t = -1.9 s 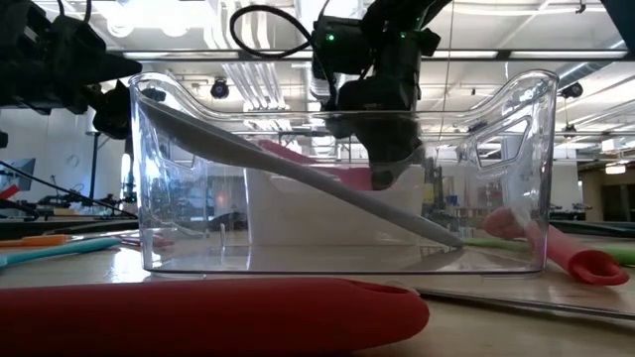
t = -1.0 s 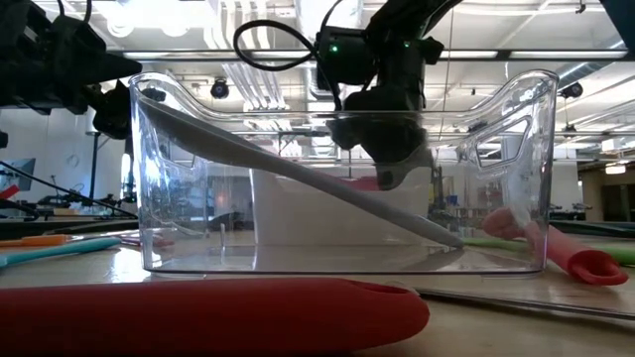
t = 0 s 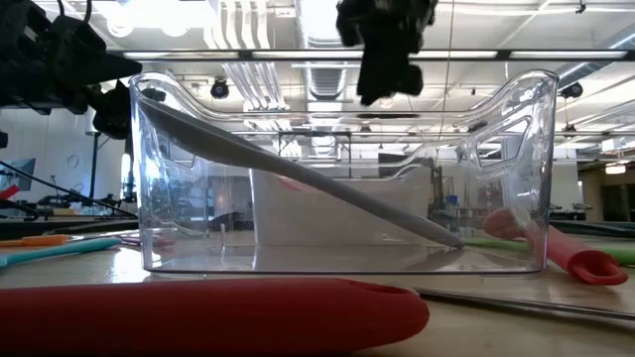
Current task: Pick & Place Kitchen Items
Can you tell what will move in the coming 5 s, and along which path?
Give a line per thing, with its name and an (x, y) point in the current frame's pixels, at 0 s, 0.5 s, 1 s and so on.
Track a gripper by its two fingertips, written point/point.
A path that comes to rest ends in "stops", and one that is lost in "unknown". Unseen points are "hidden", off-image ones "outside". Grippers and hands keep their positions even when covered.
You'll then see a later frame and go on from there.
robot's left gripper: (162, 109)/(142, 86) (162, 109)/(142, 86) (161, 111)/(141, 86) (161, 110)/(142, 83) (167, 66)/(147, 32) (170, 60)/(157, 32) (172, 91)/(168, 72) (178, 92)/(181, 91) (176, 127)/(164, 138) (173, 172)/(156, 178) (180, 191)/(162, 194)
robot's right gripper: (363, 94)/(366, 101) (403, 61)/(404, 63) (443, 55)/(442, 56) (494, 51)/(494, 51) (543, 70)/(543, 71) (536, 52)/(536, 52) outside outside outside outside outside

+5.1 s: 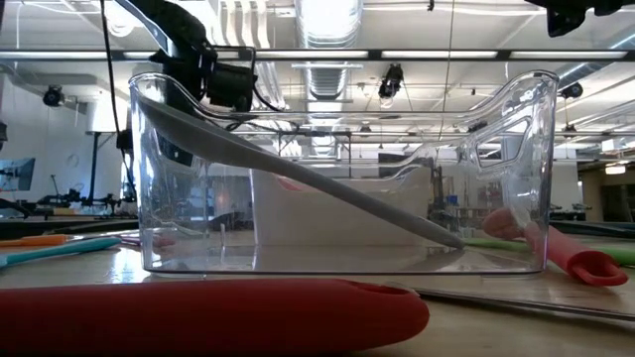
teal spatula with wooden handle: hidden hidden hidden hidden (149, 180) (188, 121) (248, 84) (298, 85) (346, 65) (368, 44) (370, 23)
robot's left gripper: (180, 194)/(163, 197) (172, 211)/(156, 213) (168, 228)/(152, 230) (170, 226)/(166, 227) (146, 195)/(143, 196) (194, 120)/(193, 121) (245, 81)/(244, 81) (292, 99)/(291, 99) (349, 77)/(349, 77) (373, 56)/(373, 55) outside
robot's right gripper: outside outside outside (525, 4)/(525, 4) (525, 6)/(525, 6) (524, 5)/(524, 5) outside outside outside outside outside

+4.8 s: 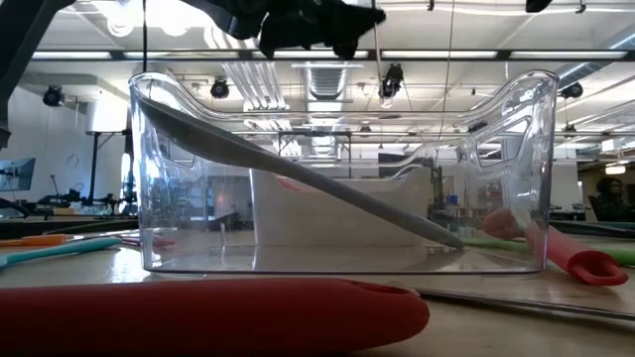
teal spatula with wooden handle: (377, 32) (358, 10) (334, 6) (328, 7) (324, 8) (326, 8) (327, 10) (329, 13) (327, 13) (325, 13) (322, 12)
robot's left gripper: (378, 13)/(377, 11) outside outside outside outside outside outside outside outside stops

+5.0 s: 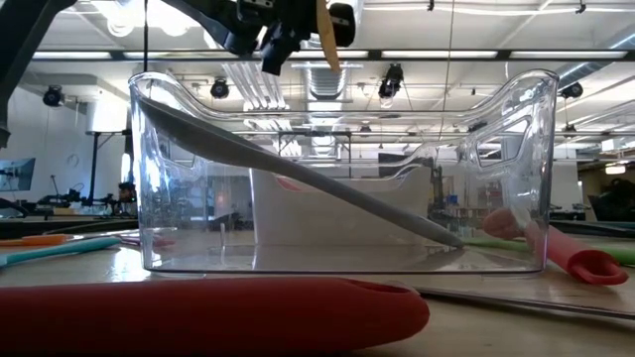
teal spatula with wooden handle: (322, 12) (347, 34) (371, 57) (357, 102) (333, 152) (331, 163) (329, 174) (327, 184) hidden hidden hidden
robot's left gripper: outside (340, 1)/outside (308, 29)/(301, 17) outside outside stops
robot's right gripper: outside outside (352, 7)/(352, 8) (324, 81)/(325, 81) (311, 133)/(311, 134) (308, 163)/(308, 163) (300, 183)/(300, 184) (301, 191)/(301, 191) (302, 202)/(302, 202) stops

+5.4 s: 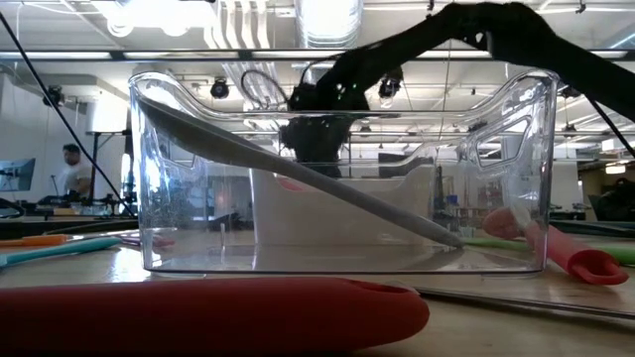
black plastic cooking utensil: (157, 224) (157, 224) (157, 224) (157, 224) (157, 224) (157, 224) (157, 224) (157, 224) (158, 223) (179, 164) (232, 36)
robot's left gripper: outside outside outside (231, 33)/(229, 21) (202, 88)/(208, 83) (182, 134)/(188, 137) (167, 179)/(174, 183) (154, 213)/(161, 216) (156, 225)/(159, 226) (183, 156)/(187, 156) (243, 19)/(242, 13)
robot's right gripper: (293, 189)/(297, 194) (317, 89)/(319, 97) (380, 37)/(380, 43) (432, 52)/(432, 56) (435, 60)/(435, 65) (440, 73)/(440, 77) (437, 73)/(437, 77) (437, 73)/(437, 77) (436, 73)/(436, 77) (435, 72)/(435, 76) (395, 24)/(394, 29)

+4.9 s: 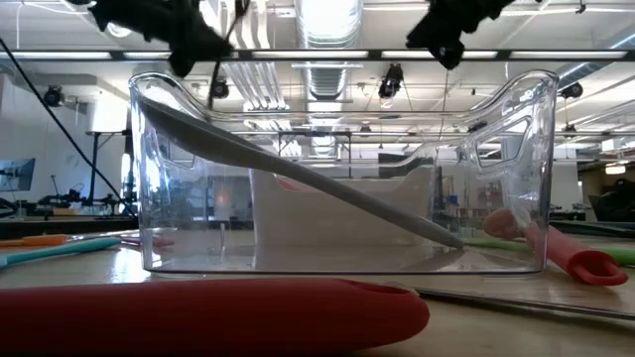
black plastic cooking utensil: (226, 40) (253, 23) (280, 5) (290, 1) (293, 0) (303, 0) (338, 2) (349, 11) (356, 19) (356, 40) (352, 48)
robot's left gripper: (235, 48)/(235, 42) outside outside outside outside outside outside outside outside outside outside
robot's right gripper: (406, 38)/(405, 43) outside outside outside outside outside outside (345, 31)/(345, 32) (352, 23)/(352, 24) (359, 93)/(358, 94) (338, 128)/(338, 129)

